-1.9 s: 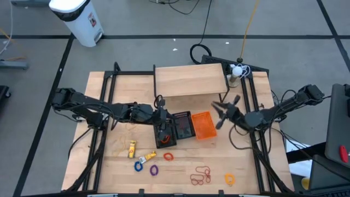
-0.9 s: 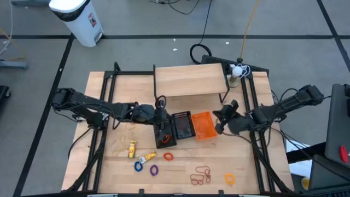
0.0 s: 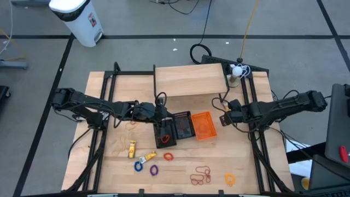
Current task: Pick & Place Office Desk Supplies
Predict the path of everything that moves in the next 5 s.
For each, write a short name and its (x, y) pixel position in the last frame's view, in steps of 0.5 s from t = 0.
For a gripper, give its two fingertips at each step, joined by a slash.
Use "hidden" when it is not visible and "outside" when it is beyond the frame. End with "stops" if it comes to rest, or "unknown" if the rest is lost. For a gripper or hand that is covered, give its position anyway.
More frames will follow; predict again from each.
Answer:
yellow glue tube: (228, 108) (228, 108) (228, 108) (228, 108) (226, 109) (223, 108) (217, 109) (208, 117) (206, 117) (204, 116) (205, 124)
robot's right gripper: (230, 114)/(230, 114) (230, 112)/(234, 110) (228, 111)/(237, 107) (225, 113)/(233, 110) (228, 112)/(231, 111) (227, 116)/(228, 115) (215, 113)/(216, 112) (208, 123)/(208, 122) (206, 121)/(206, 119) (206, 123)/(207, 122) (204, 125)/(207, 120)

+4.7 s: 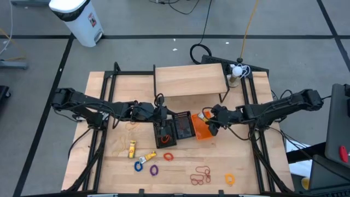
yellow glue tube: (204, 118) (206, 127) stops
robot's left gripper: (178, 115)/(178, 120) (178, 115)/(178, 120) (176, 135)/(174, 140) (149, 124)/(150, 130) (135, 112)/(138, 116) (141, 114)/(143, 117) (148, 114)/(149, 118) (148, 115)/(149, 118) (148, 115)/(149, 118) (148, 113)/(149, 117) (148, 112)/(151, 120)
robot's right gripper: (206, 123)/(207, 121) (200, 125)/(202, 119) (207, 153)/(201, 142) (200, 142)/(198, 131) (196, 130)/(195, 120) stops

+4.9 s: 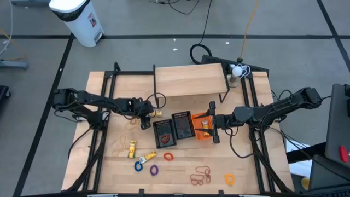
robot's left gripper: (148, 113)/(150, 119) (148, 108)/(150, 115) (147, 106)/(150, 113) (143, 101)/(143, 109) (150, 105)/(148, 112) (152, 105)/(150, 113) (152, 108)/(150, 116) (153, 110)/(152, 116) (152, 113)/(152, 113) (148, 113)/(148, 113) (154, 113)/(154, 113)

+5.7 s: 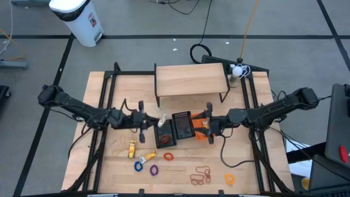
yellow glue tube: (162, 121) (168, 118) (177, 116) (182, 116) (183, 116) (183, 118) (183, 119) (184, 118) (188, 118) (196, 115) (204, 113)
robot's left gripper: (162, 121)/(162, 121) (168, 119)/(168, 119) (176, 116)/(176, 116) (181, 117)/(181, 117) (181, 117)/(181, 117) (182, 118)/(182, 118) (181, 119)/(181, 119) (181, 119)/(181, 119) (181, 125)/(181, 128) (178, 113)/(179, 120) (179, 109)/(181, 116)
robot's right gripper: (191, 128)/(190, 119) (187, 124)/(187, 115) (186, 124)/(187, 114) (187, 124)/(187, 114) (187, 124)/(187, 114) (185, 123)/(184, 113) (178, 125)/(177, 116) (178, 119)/(178, 117) (181, 118)/(181, 116) (192, 108)/(193, 106) (202, 112)/(203, 110)

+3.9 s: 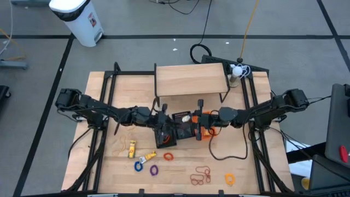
yellow glue tube: (186, 118) (194, 116) (202, 113) (202, 117) (198, 124) stops
robot's left gripper: (181, 125)/(181, 127) (179, 113)/(180, 120) (179, 110)/(180, 118) (180, 102)/(182, 110) (180, 101)/(182, 109) (181, 116)/(181, 125) (174, 136)/(173, 144) (167, 147)/(166, 155) (168, 156)/(166, 163) (169, 158)/(168, 165) (169, 159)/(168, 166)
robot's right gripper: (181, 119)/(181, 116) (189, 109)/(189, 107) (201, 109)/(202, 107) (198, 118)/(199, 117) (196, 122)/(199, 117) (192, 124)/(193, 117) (196, 127)/(197, 119) (196, 126)/(197, 118) (196, 126)/(197, 119) (196, 127)/(197, 119) (197, 131)/(198, 123)

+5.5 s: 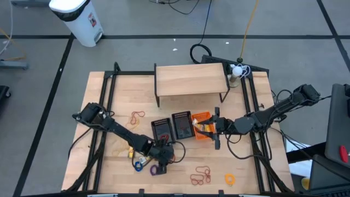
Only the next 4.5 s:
red coiled hair tie: (171, 158) (180, 159) (182, 145) (171, 126) (163, 125) (162, 134) (162, 140) stops
robot's left gripper: (171, 158)/(171, 163) (179, 162)/(179, 162) (179, 149)/(179, 149) (172, 128)/(172, 128) (162, 126)/(162, 126) (162, 129)/(162, 130) (156, 135)/(156, 138) (146, 155)/(147, 158) (147, 157)/(148, 162) (143, 157)/(147, 165)

